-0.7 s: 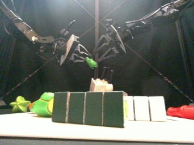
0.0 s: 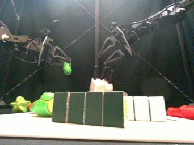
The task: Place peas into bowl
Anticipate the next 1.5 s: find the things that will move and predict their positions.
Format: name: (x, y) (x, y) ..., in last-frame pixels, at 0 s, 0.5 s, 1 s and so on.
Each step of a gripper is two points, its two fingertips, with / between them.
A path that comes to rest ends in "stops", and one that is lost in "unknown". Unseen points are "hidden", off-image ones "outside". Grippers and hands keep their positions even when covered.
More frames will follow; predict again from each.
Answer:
green toy pea pod: (67, 68) (56, 84) hidden hidden
left gripper: (71, 61)/(66, 65) (62, 77)/(57, 81) (61, 82)/(57, 86) (60, 87)/(56, 91)
right gripper: (99, 56)/(105, 64) (100, 59)/(106, 66) stops

